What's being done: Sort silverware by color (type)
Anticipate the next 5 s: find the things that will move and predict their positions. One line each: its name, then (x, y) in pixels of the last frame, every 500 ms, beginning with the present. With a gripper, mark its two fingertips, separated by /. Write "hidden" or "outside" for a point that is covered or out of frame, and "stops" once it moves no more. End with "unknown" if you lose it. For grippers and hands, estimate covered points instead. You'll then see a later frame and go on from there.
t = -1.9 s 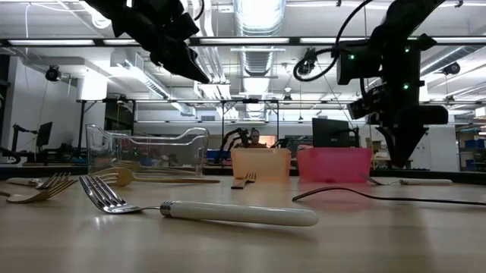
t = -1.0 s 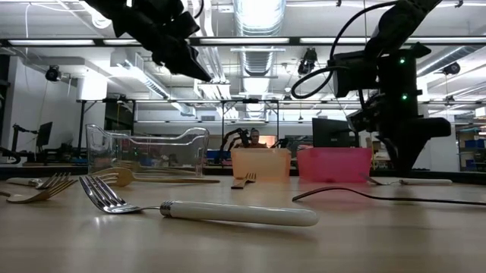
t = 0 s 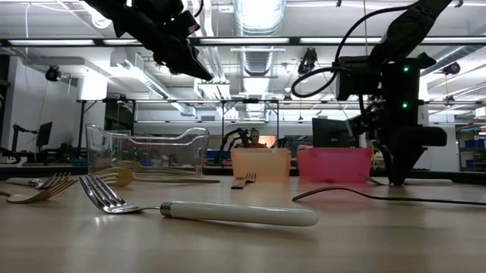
white-handled metal fork: (412, 181) (419, 182) (381, 149) (326, 110) (315, 97) (328, 114) (332, 132) (330, 141) (330, 146) hidden hidden
robot's left gripper: (211, 78)/(210, 78) (210, 78)/(210, 78) (211, 78)/(210, 78) (208, 82)/(208, 83) (205, 86)/(205, 87) stops
robot's right gripper: (403, 193)/(398, 191) (400, 190)/(400, 190) (370, 154)/(370, 154) (298, 102)/(298, 103) (306, 101)/(306, 101) (321, 120)/(322, 120) (325, 137)/(325, 137) (325, 145)/(325, 145) (324, 153)/(324, 153) stops

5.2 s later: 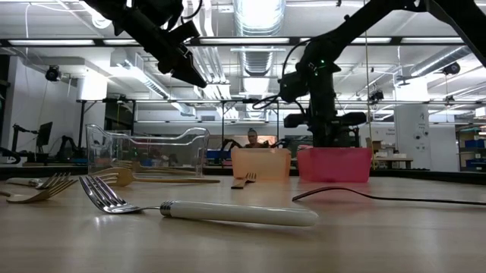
robot's right gripper: (326, 156)/(327, 156) (329, 163)/(329, 163) (326, 164)/(326, 164) (325, 164)/(325, 164) (325, 164)/(325, 164) (323, 163)/(324, 163) (328, 170)/(328, 170) (325, 171)/(325, 171) (332, 177)/(332, 177) (331, 177)/(332, 177) (325, 174)/(332, 174)

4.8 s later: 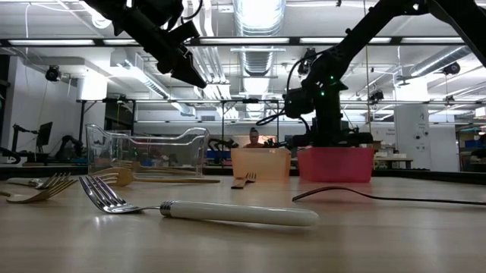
robot's left gripper: (205, 86)/(205, 87) (205, 86)/(205, 87) (198, 94)/(198, 94) (192, 94)/(192, 93) (168, 102)/(167, 100) (157, 95)/(157, 92) (159, 113)/(159, 110) (150, 156)/(151, 154) (151, 168)/(153, 167) (152, 172)/(155, 172) (148, 183)/(150, 183)
robot's right gripper: (330, 177)/(333, 177) (323, 164)/(332, 163) (311, 136)/(316, 134) (294, 114)/(296, 112) (260, 118)/(261, 117) (248, 115)/(248, 115) (266, 60)/(265, 60) (280, 47)/(280, 47) stops

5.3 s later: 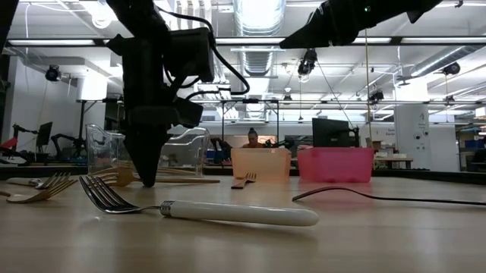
wooden fork: (149, 179) (149, 179) (153, 180) (152, 166) (151, 152) (147, 131) (153, 111) (157, 97) (153, 100) (147, 113) (147, 125)
robot's left gripper: (147, 185)/(148, 186) (146, 185)/(147, 186) (146, 186)/(146, 186) (139, 182)/(139, 182) (140, 158)/(140, 158) (134, 131)/(134, 131) (142, 112)/(142, 112) (150, 95)/(150, 95) (144, 103)/(144, 103) (137, 115)/(137, 115) (137, 126)/(137, 126)
robot's right gripper: (279, 46)/(279, 46) (279, 46)/(279, 46) (279, 46)/(279, 46) (280, 47)/(280, 47) (280, 47)/(280, 47) (280, 48)/(280, 48) (281, 50)/(281, 50) (281, 50)/(281, 50) (281, 51)/(281, 51) (282, 56)/(282, 56) (282, 56)/(282, 56)

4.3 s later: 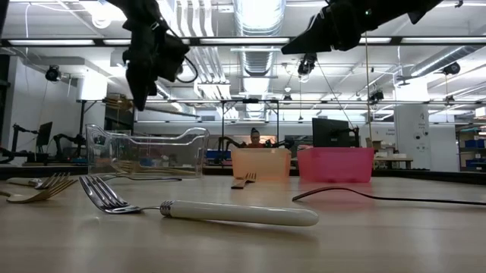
wooden fork: (147, 108) (147, 120) (148, 132) (148, 140) (148, 140) (147, 144) (146, 151) (144, 156) (144, 161) (143, 167) (143, 168)
robot's left gripper: (140, 110)/(140, 110) (137, 122)/(137, 122) (137, 134)/(137, 134) (139, 140)/(139, 140) (140, 140)/(140, 140) (142, 140)/(142, 140) (136, 145)/(136, 145) (131, 155)/(131, 155) (134, 155)/(134, 154) (139, 156)/(139, 156) (141, 157)/(141, 157)

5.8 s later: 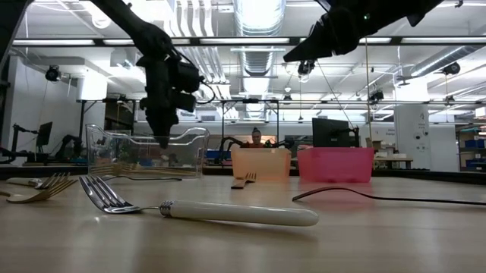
robot's left gripper: (165, 148)/(164, 148) (157, 158)/(157, 158) (151, 163)/(150, 163) (151, 163)/(149, 163) (152, 163)/(149, 164) (149, 167)/(146, 168) (152, 162)/(149, 163) (134, 163)/(131, 163) (123, 162)/(120, 162) (118, 163)/(116, 163) (120, 165)/(117, 165)

